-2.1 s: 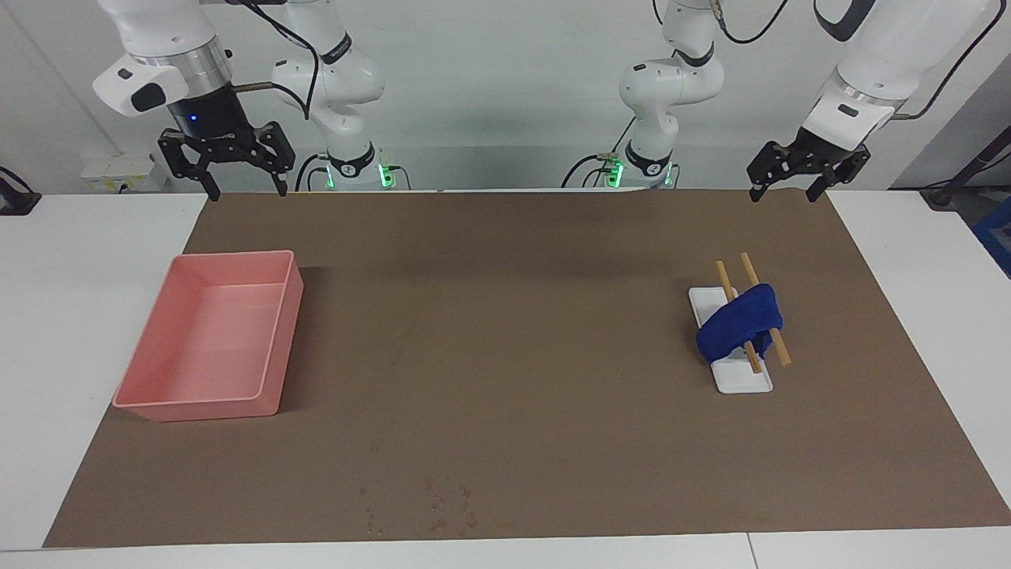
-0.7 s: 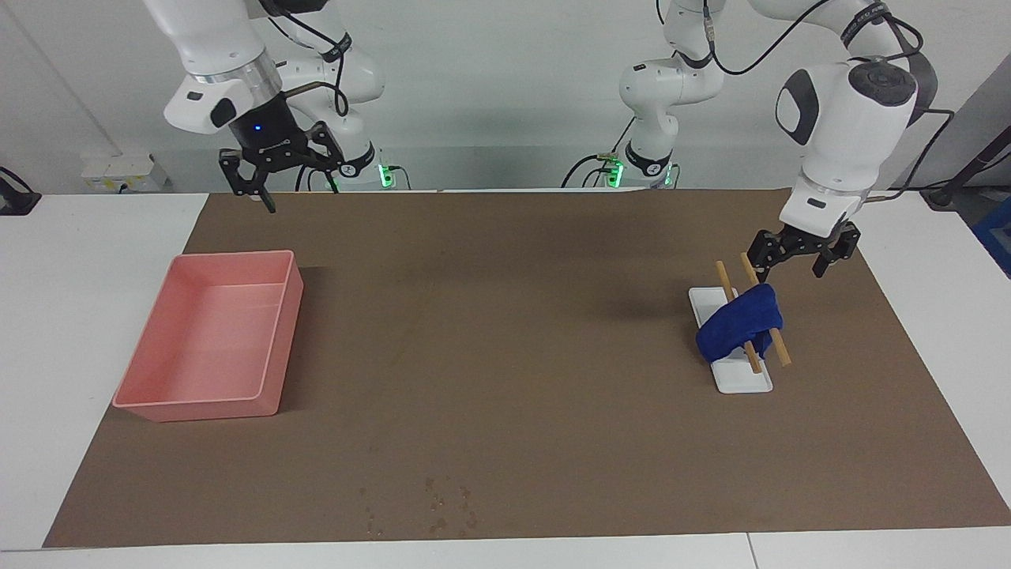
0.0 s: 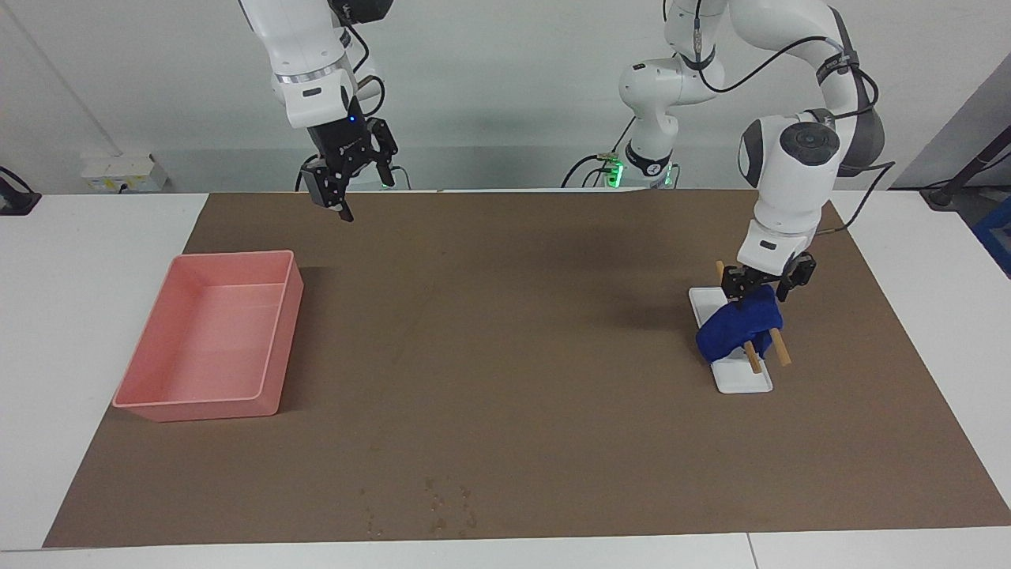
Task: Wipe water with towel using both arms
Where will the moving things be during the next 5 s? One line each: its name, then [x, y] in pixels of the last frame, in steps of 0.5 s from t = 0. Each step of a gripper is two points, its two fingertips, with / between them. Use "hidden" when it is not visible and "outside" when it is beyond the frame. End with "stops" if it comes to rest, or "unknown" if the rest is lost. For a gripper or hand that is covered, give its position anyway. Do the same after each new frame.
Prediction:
blue towel: [739, 322] [739, 325] [739, 324] [732, 310] [660, 280] [569, 256] [541, 232] [544, 230] [544, 228] [498, 245] [441, 271]
robot's left gripper: [742, 306]/[783, 298] [749, 310]/[787, 303] [763, 309]/[774, 307] [761, 288]/[767, 286] [679, 264]/[682, 260] [580, 242]/[581, 237] [552, 211]/[553, 206] [552, 210]/[552, 205] [551, 211]/[552, 206] [574, 230]/[580, 206] [651, 252]/[682, 234]
robot's right gripper: [351, 219]/[389, 187] [403, 240]/[429, 206] [456, 258]/[476, 223] [482, 266]/[499, 232] [498, 256]/[518, 222] [516, 245]/[537, 212] [526, 251]/[547, 218] [535, 256]/[549, 233] [540, 250]/[546, 242] [507, 261]/[510, 254] [421, 291]/[425, 284]

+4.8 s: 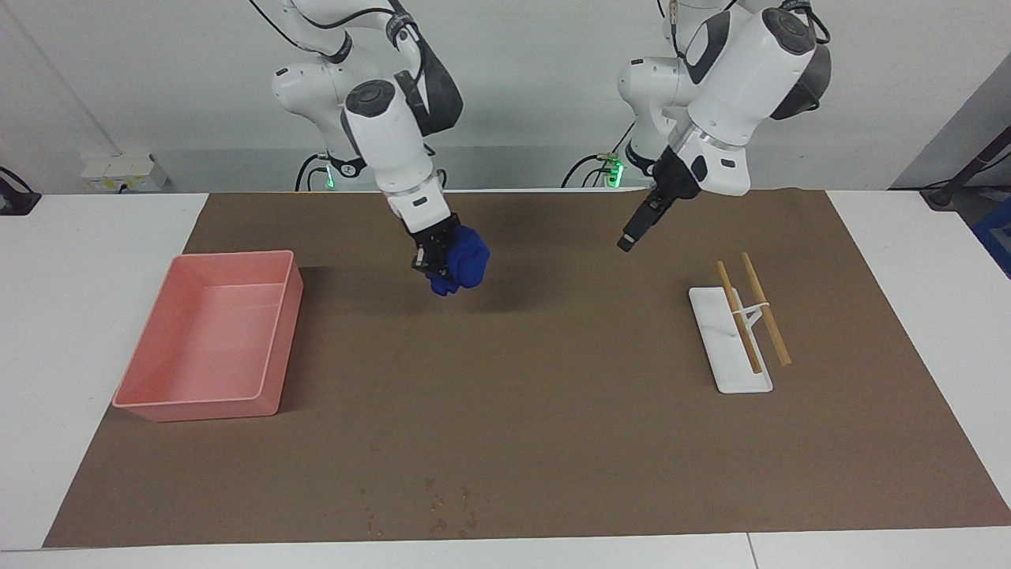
blue towel: [457, 261] [411, 291] [413, 314] [396, 335] [411, 330] [418, 318] [444, 302] [447, 293] [437, 291] [423, 297] [414, 304]
robot's left gripper: [626, 248]/[647, 224] [680, 244]/[727, 235] [717, 215]/[771, 215] [749, 217]/[801, 214] [750, 198]/[803, 196] stops
robot's right gripper: [451, 279]/[455, 272] [402, 310]/[405, 303] [406, 332]/[409, 325] [388, 354]/[391, 347] [404, 347]/[408, 341] [402, 332]/[407, 326] [441, 313]/[447, 307] [440, 302]/[446, 297] [425, 297]/[431, 292] [416, 307]/[422, 302] [395, 325]/[399, 320]

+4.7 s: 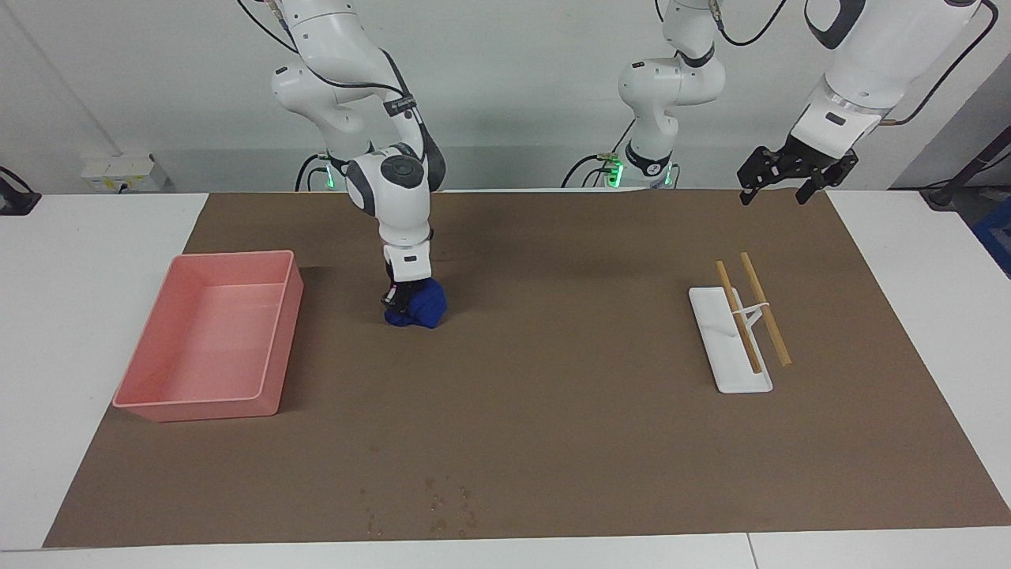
blue towel: [415, 303] [414, 304] [414, 304] [464, 281] [454, 295] [415, 309] [417, 299] [428, 281] [440, 280] [404, 296] [362, 294]
robot's right gripper: [406, 316]/[411, 311] [389, 327]/[394, 321] [406, 310]/[413, 305] [462, 284]/[469, 280] [446, 305]/[453, 301] [411, 319]/[418, 314] [413, 303]/[419, 298] [417, 286]/[423, 282] [444, 279]/[451, 275] [382, 313]/[389, 308] [353, 301]/[359, 296]

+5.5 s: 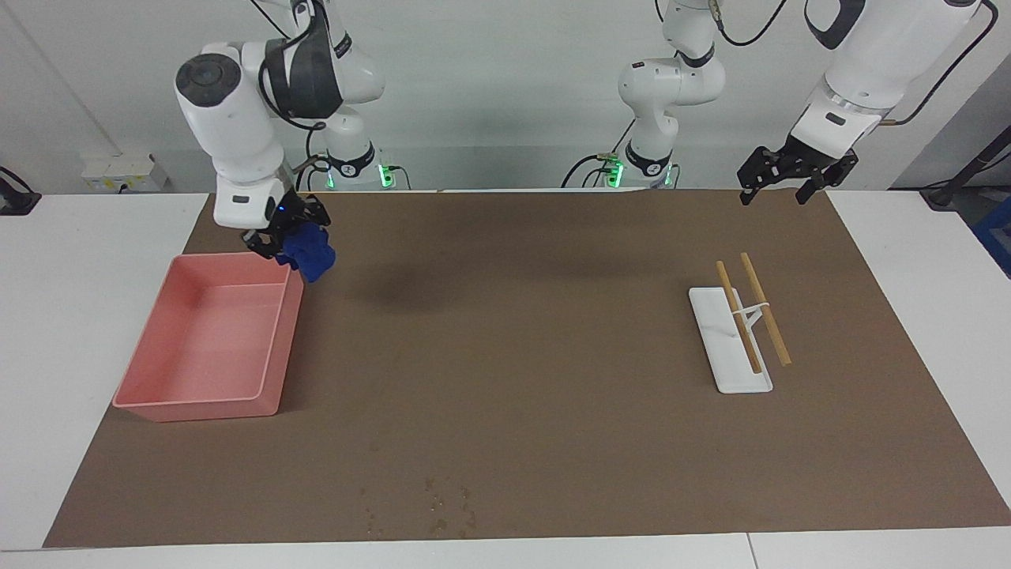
blue towel: [306, 251] [201, 265] [202, 323] [204, 338] [206, 347] stops
robot's right gripper: [292, 255]/[300, 250] [189, 275]/[199, 270] [190, 331]/[199, 325] [194, 343]/[202, 337] [180, 349]/[215, 327] [181, 336]/[225, 307] [216, 285]/[264, 259] [253, 244]/[307, 224] [267, 210]/[324, 196] [267, 201]/[324, 191] [243, 206]/[301, 200]

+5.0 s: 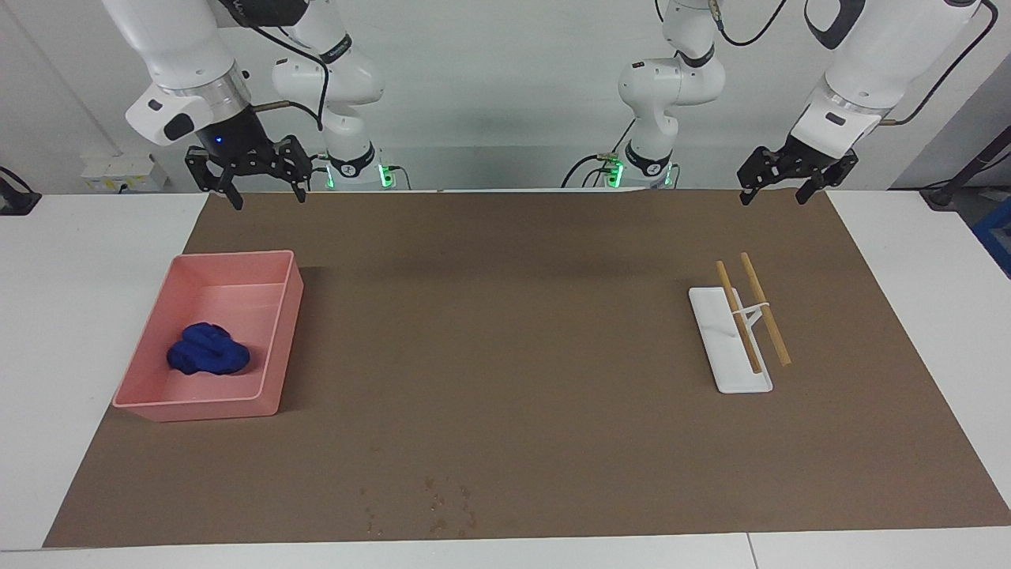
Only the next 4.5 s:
robot's right gripper: [243, 205]/[301, 198] [253, 222]/[311, 215] [255, 221]/[313, 214] [248, 221]/[306, 215] [238, 220]/[297, 215] [222, 218]/[282, 216] [214, 218]/[274, 216] [207, 218]/[268, 215] [204, 217]/[264, 212] [200, 217]/[259, 212]

